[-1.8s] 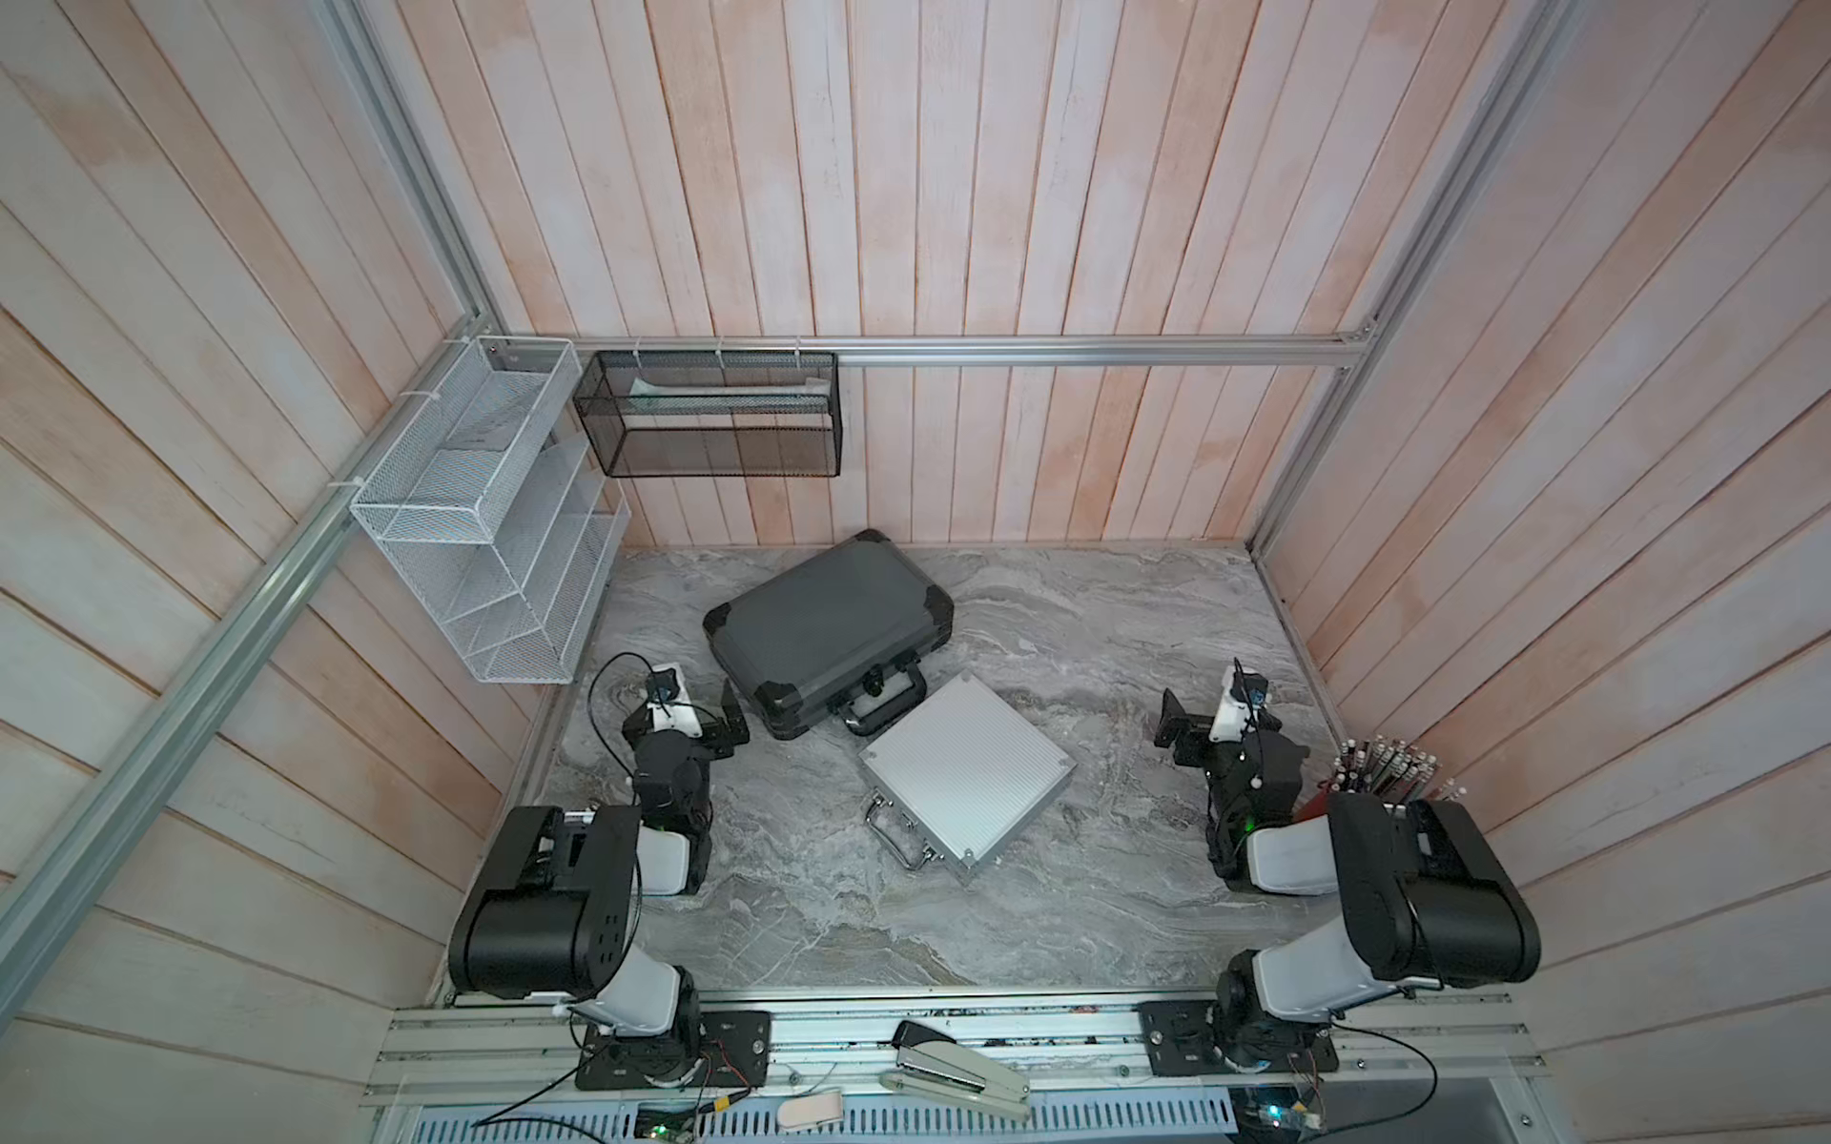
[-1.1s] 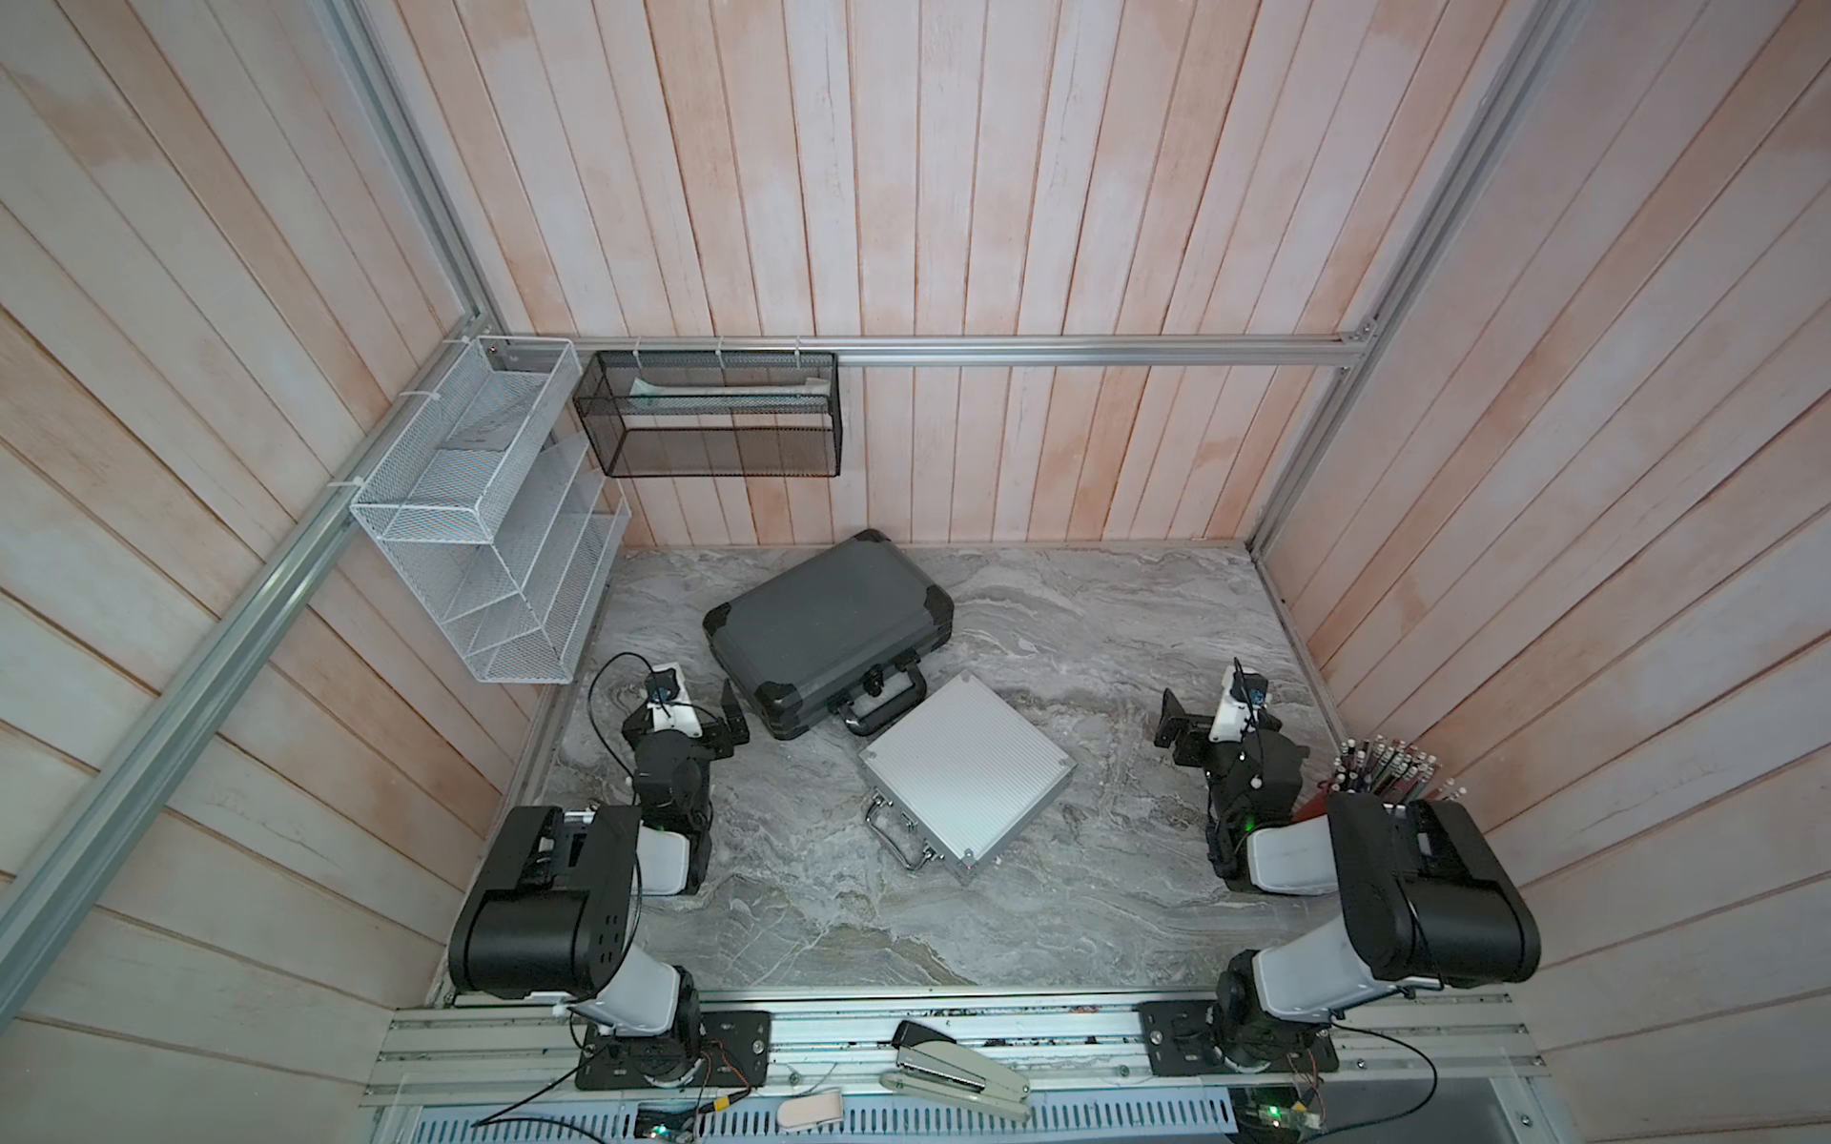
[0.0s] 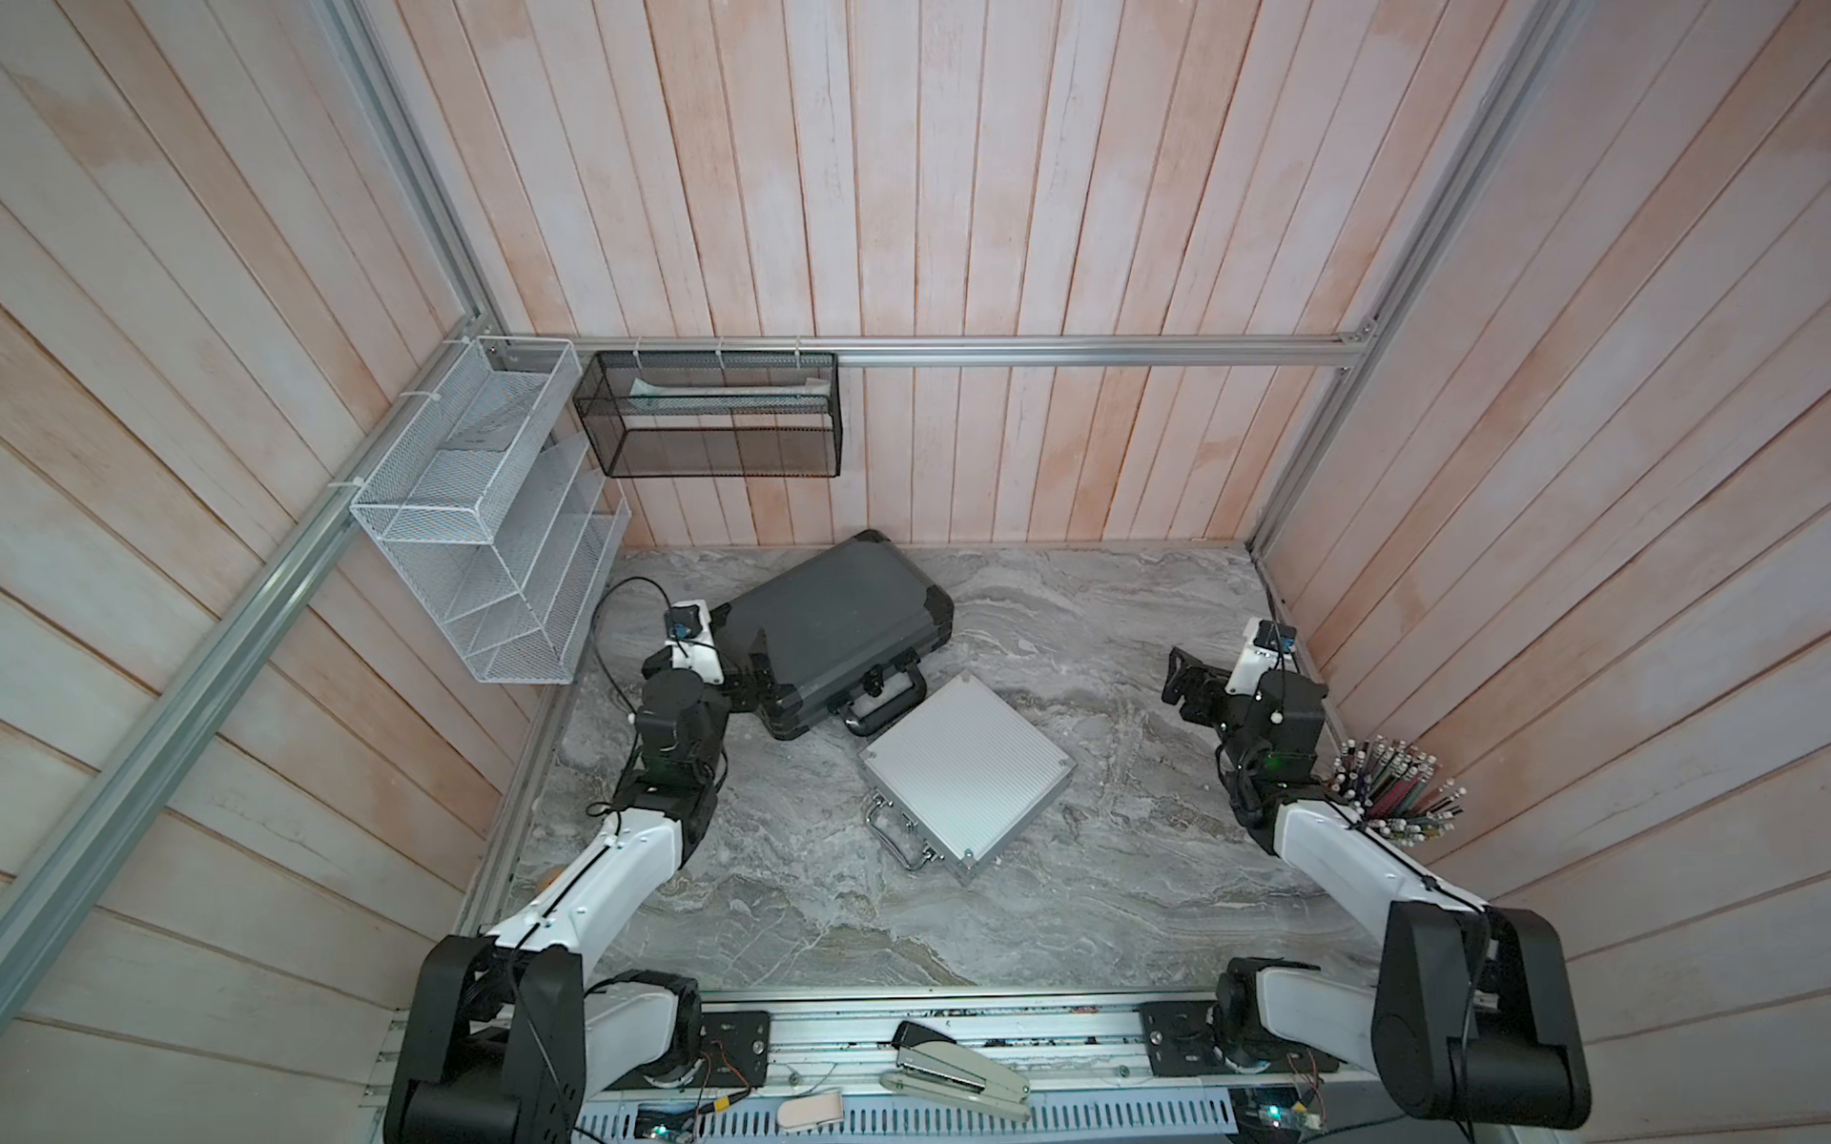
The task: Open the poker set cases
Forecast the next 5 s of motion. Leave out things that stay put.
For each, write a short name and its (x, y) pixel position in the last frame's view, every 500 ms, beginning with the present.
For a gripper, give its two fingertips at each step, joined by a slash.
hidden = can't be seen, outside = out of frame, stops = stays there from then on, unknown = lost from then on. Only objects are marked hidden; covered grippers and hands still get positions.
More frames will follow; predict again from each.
silver aluminium poker case: (964, 772) (964, 772) (964, 772) (964, 772) (965, 771) (970, 764) (986, 756) (1008, 749) (1037, 738) (1057, 724) (1064, 712)
robot's left gripper: (687, 639)/(761, 633) (800, 656)/(869, 672) (857, 685)/(916, 713) (886, 706)/(935, 735) (901, 725)/(938, 748) (906, 723)/(933, 737) (913, 719)/(940, 731) (947, 716)/(974, 724) (975, 711)/(1002, 714) (992, 693)/(1019, 690) (998, 674)/(1032, 669)
robot's right gripper: (1174, 652)/(1236, 669) (1106, 711)/(1151, 740) (1055, 772)/(1095, 802) (1032, 782)/(1066, 808) (1032, 776)/(1055, 796) (1040, 763)/(1056, 780) (1049, 754)/(1063, 770) (1081, 734)/(1096, 750) (1106, 712)/(1120, 729) (1117, 691)/(1132, 710) (1118, 673)/(1138, 699)

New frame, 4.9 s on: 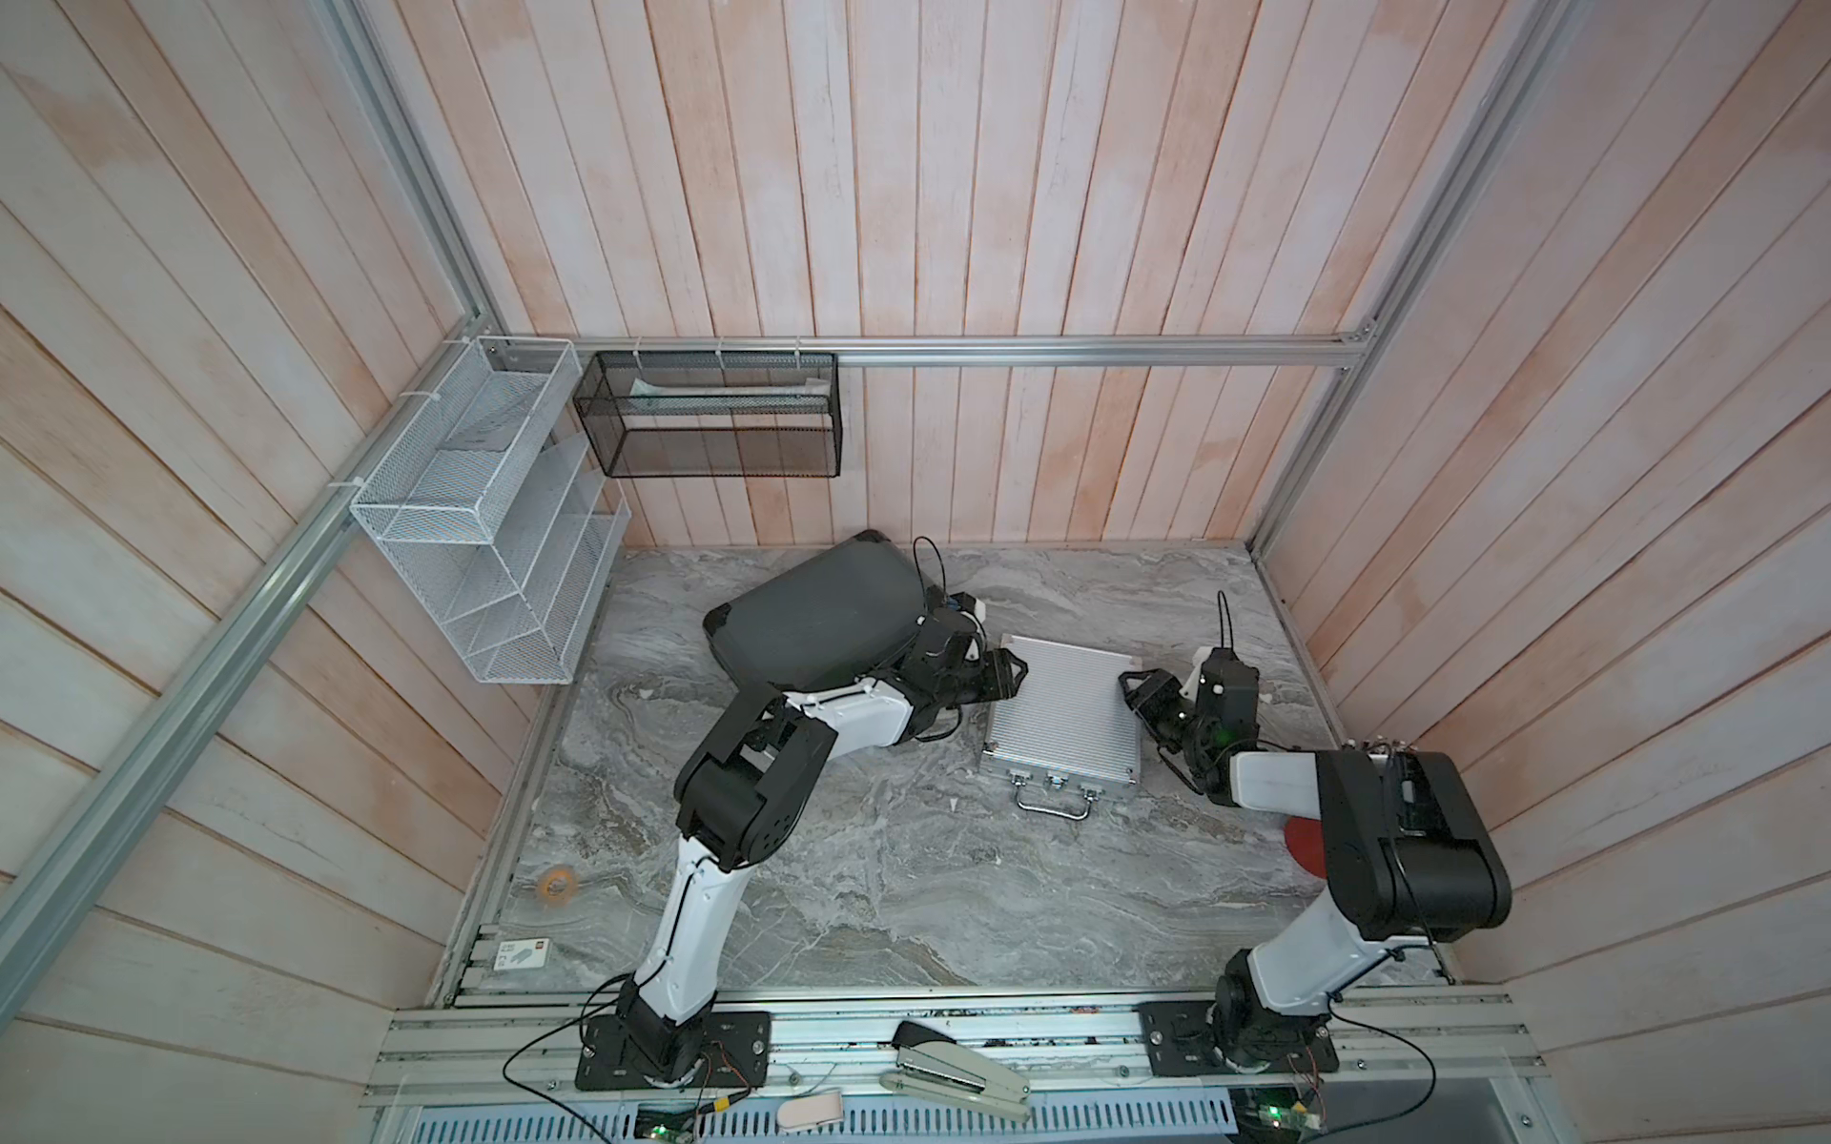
robot's left gripper: (998, 674)/(1029, 670) (991, 670)/(1047, 668) (975, 684)/(1039, 689) (948, 742)/(1011, 737) (951, 777)/(1007, 767) (964, 793)/(1014, 783) (965, 793)/(1013, 780) (958, 786)/(1005, 771) (961, 787)/(1005, 768) (973, 795)/(1014, 773) (980, 811)/(1014, 785)
robot's right gripper: (1121, 676)/(1137, 698) (1116, 672)/(1150, 710) (1127, 703)/(1166, 738) (1103, 756)/(1138, 788) (1098, 767)/(1134, 803) (1089, 779)/(1123, 813) (1068, 792)/(1100, 820) (1056, 791)/(1086, 815) stops

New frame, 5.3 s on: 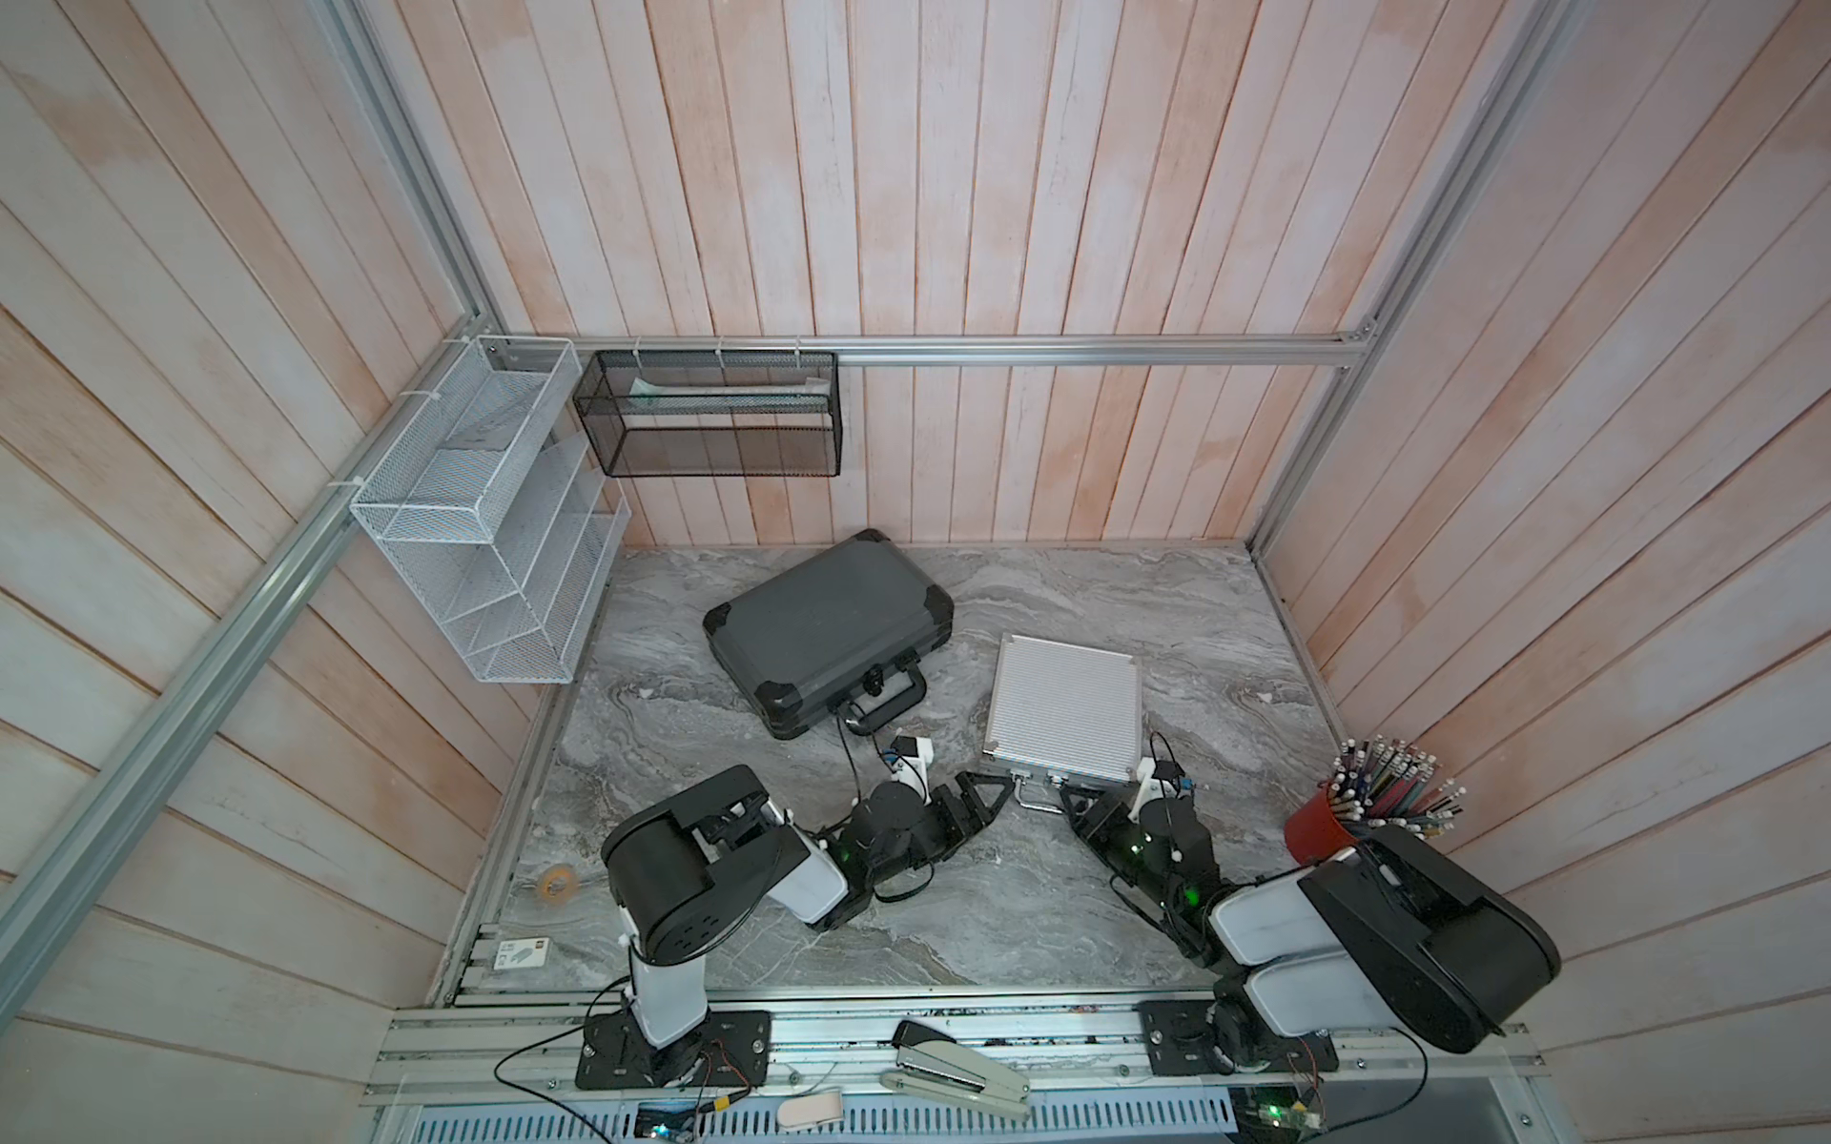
robot's left gripper: (981, 812)/(1012, 785) (977, 817)/(1005, 789) (977, 822)/(1000, 793) (981, 821)/(1001, 793) (1007, 807)/(1021, 784) (1015, 806)/(1024, 789) (1023, 799)/(1029, 786) stops

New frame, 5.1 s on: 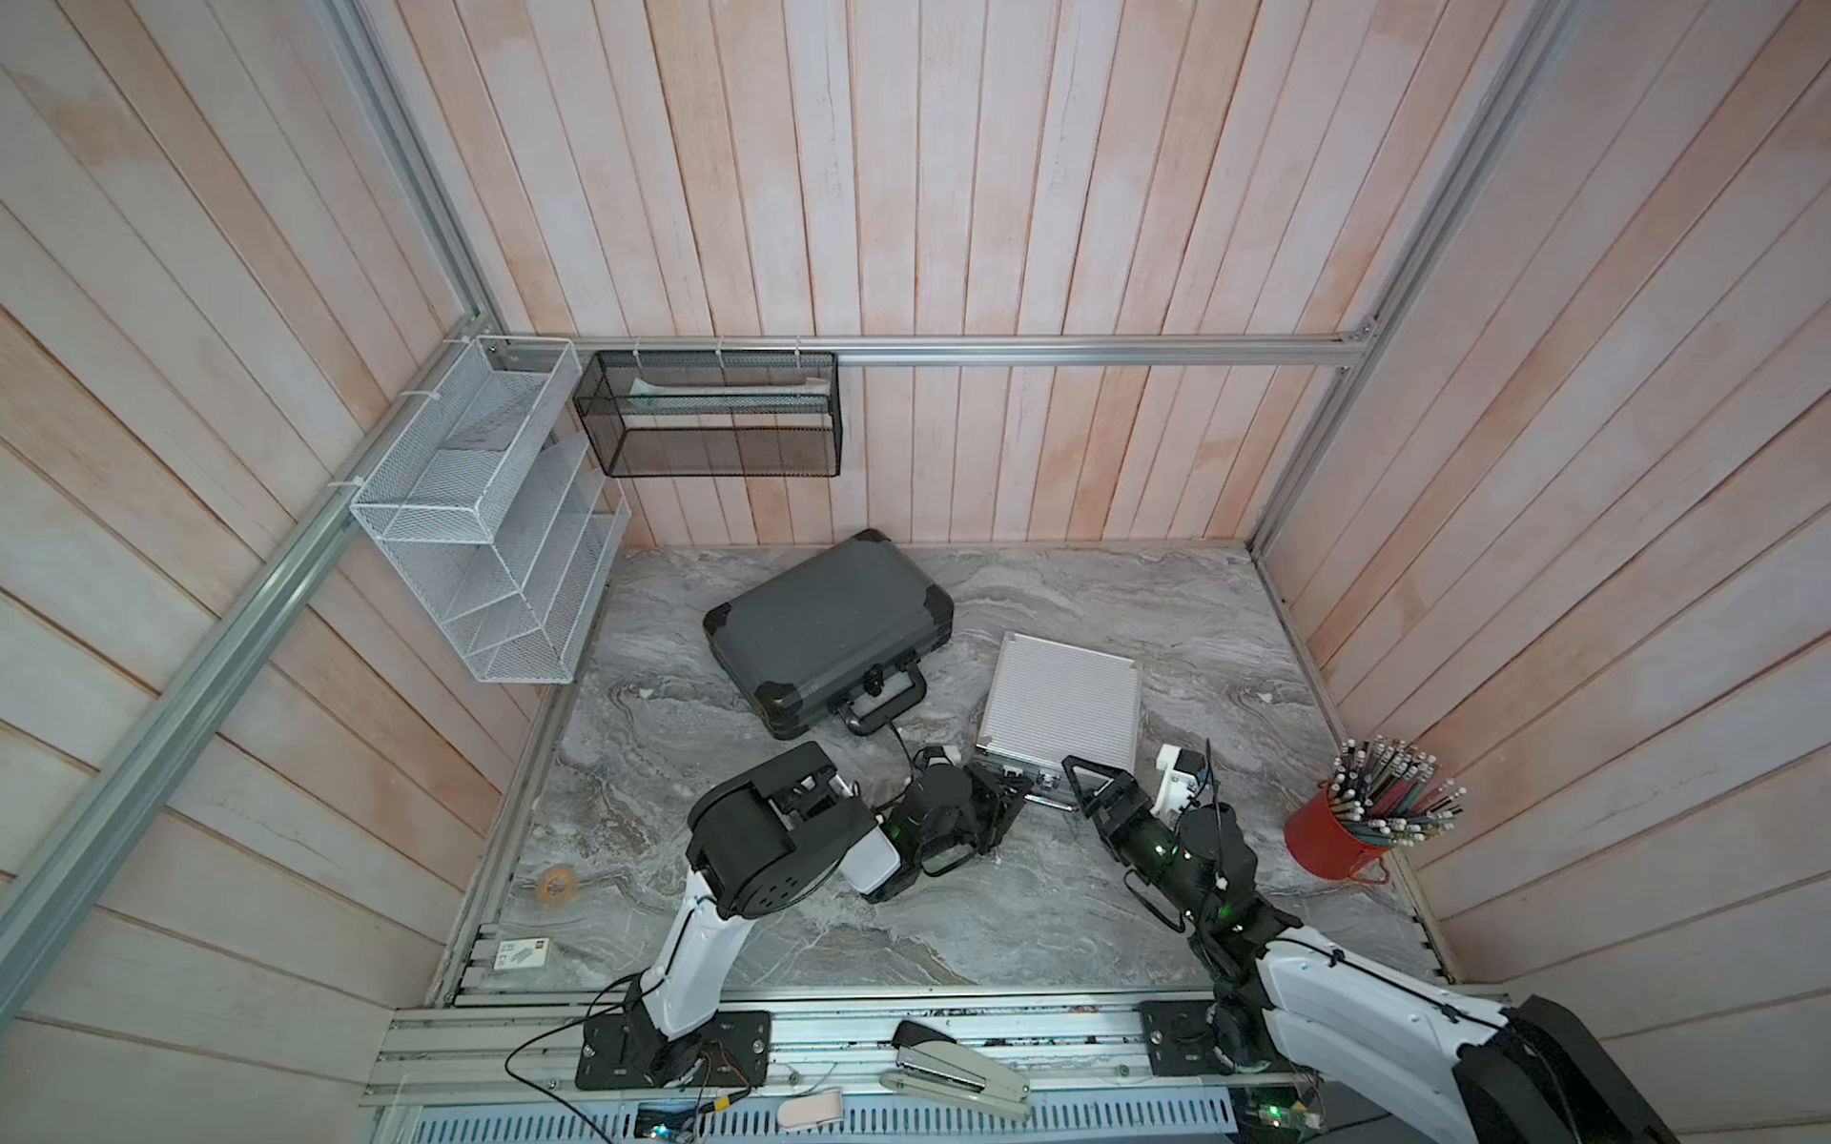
robot's left gripper: (1029, 788)/(1031, 781) (1034, 780)/(1036, 773) (1046, 763)/(1047, 756) (1051, 757)/(1053, 750) (1051, 758)/(1053, 751) (1053, 756)/(1055, 749) (1054, 756)/(1055, 749) (1063, 764)/(1064, 757) (1065, 760)/(1066, 753) (1072, 756)/(1073, 748) (1080, 759)/(1081, 752)

